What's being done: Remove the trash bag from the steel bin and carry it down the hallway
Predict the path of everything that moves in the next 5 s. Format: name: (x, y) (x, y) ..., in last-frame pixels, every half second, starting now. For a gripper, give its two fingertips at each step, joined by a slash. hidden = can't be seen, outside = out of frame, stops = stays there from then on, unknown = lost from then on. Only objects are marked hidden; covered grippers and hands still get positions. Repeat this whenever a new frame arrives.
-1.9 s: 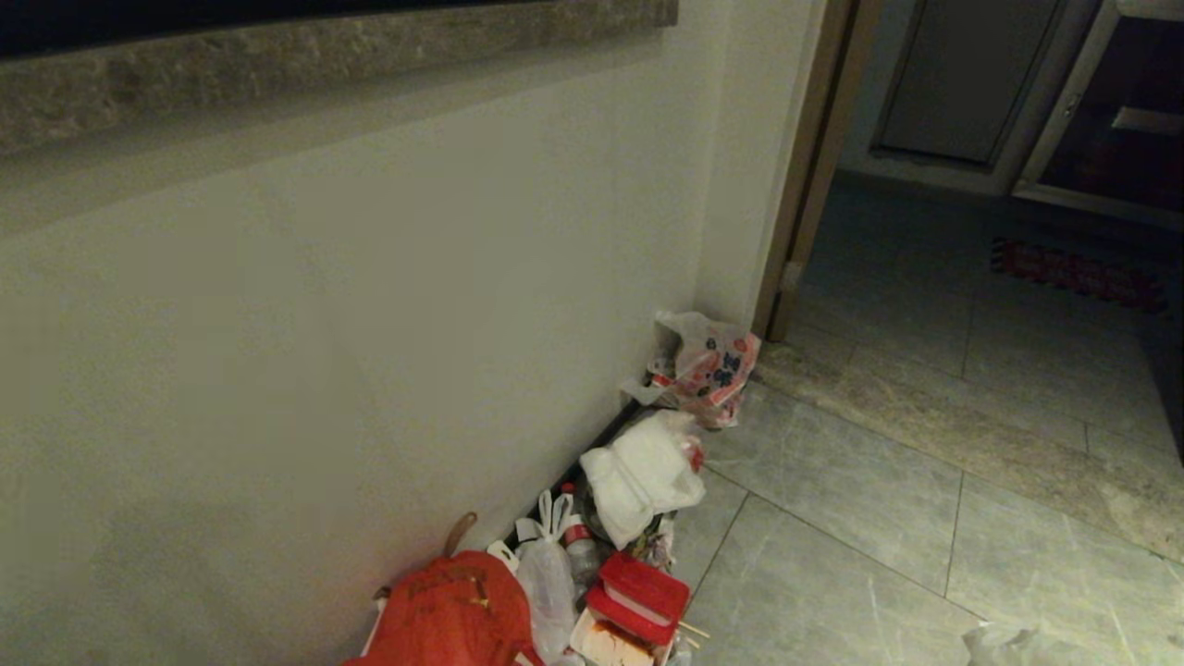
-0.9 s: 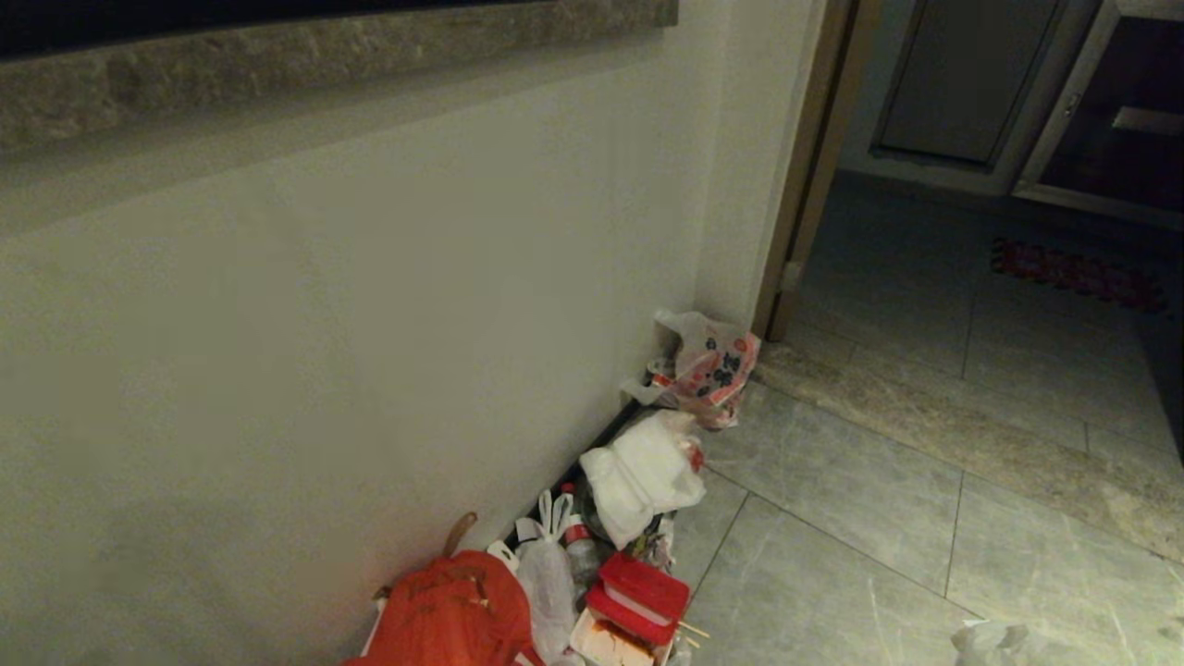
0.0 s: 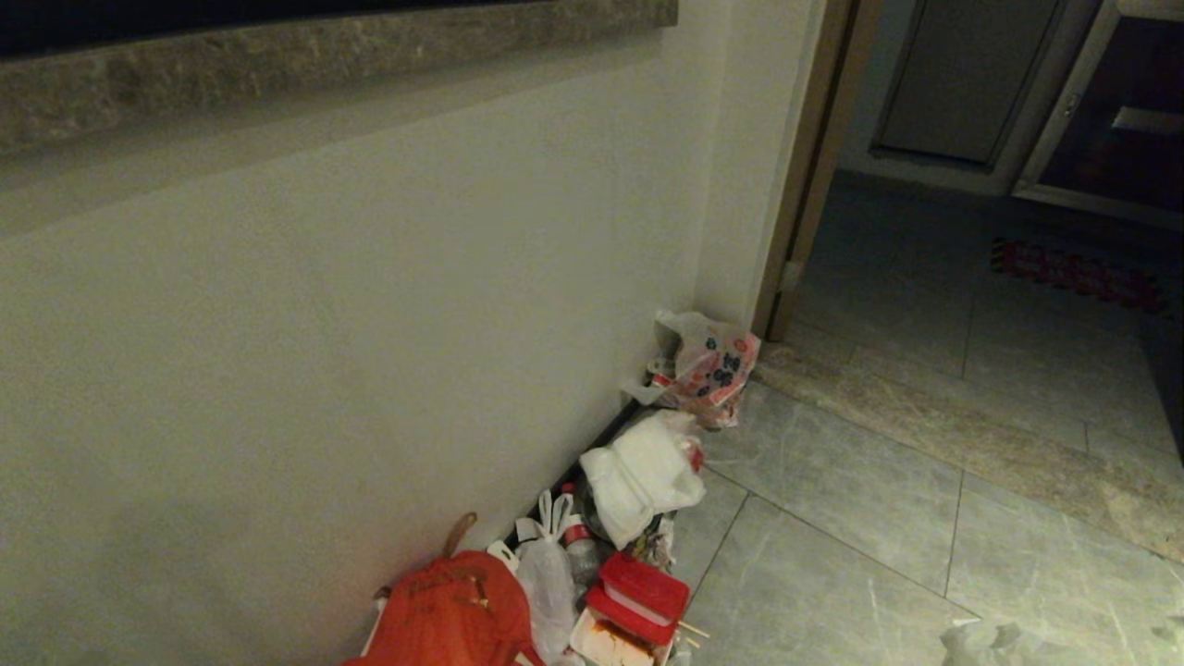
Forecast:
white plastic trash bag with green print: (999, 655) (999, 655) (997, 655) (1021, 657) (1021, 656) (1019, 654) (1019, 653) (1032, 653) stops

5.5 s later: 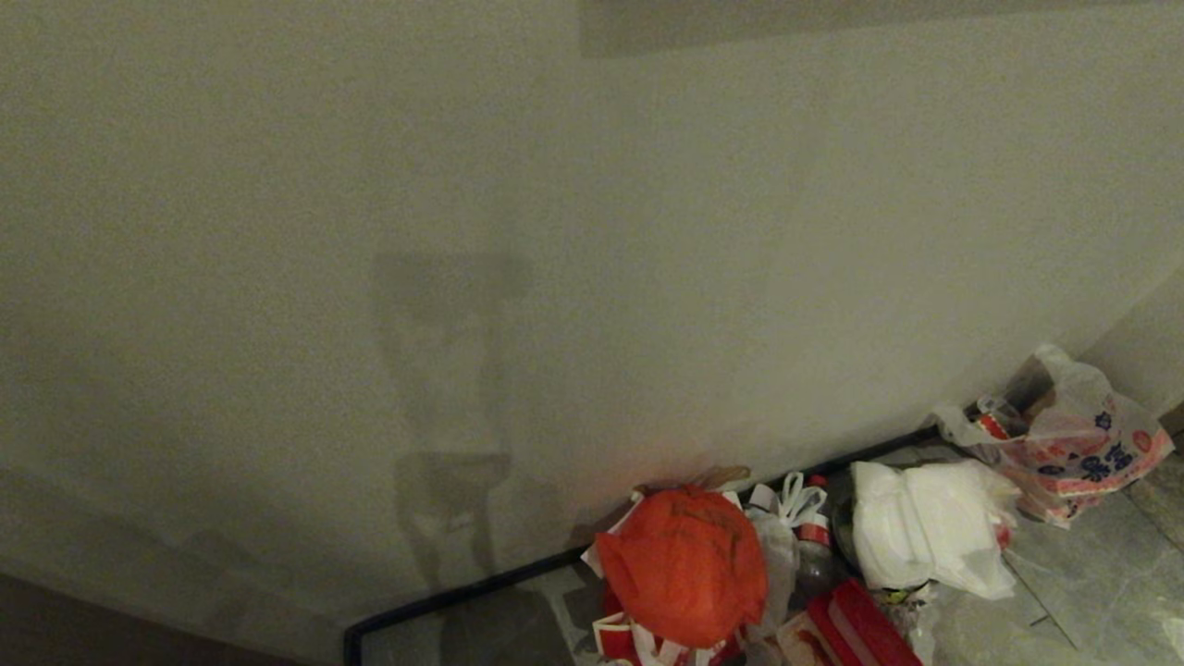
white plastic trash bag with green print: (1036, 649) (1035, 646) (1045, 635) (1068, 590) (959, 506) (831, 505) stops
robot's right gripper: outside outside outside outside (1103, 390)/(1131, 370) (1088, 433)/(1158, 397) outside outside outside outside outside

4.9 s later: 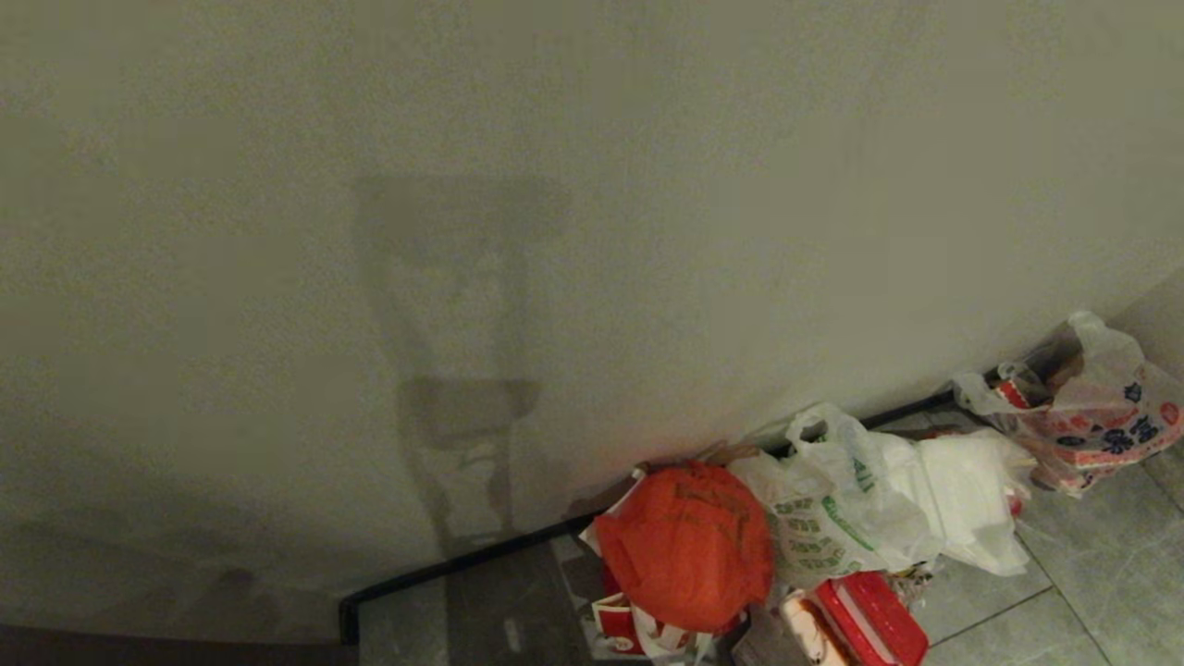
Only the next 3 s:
white plastic trash bag with green print: (831, 505) (825, 515) (818, 537) (811, 558) (804, 579) (801, 590) (801, 592)

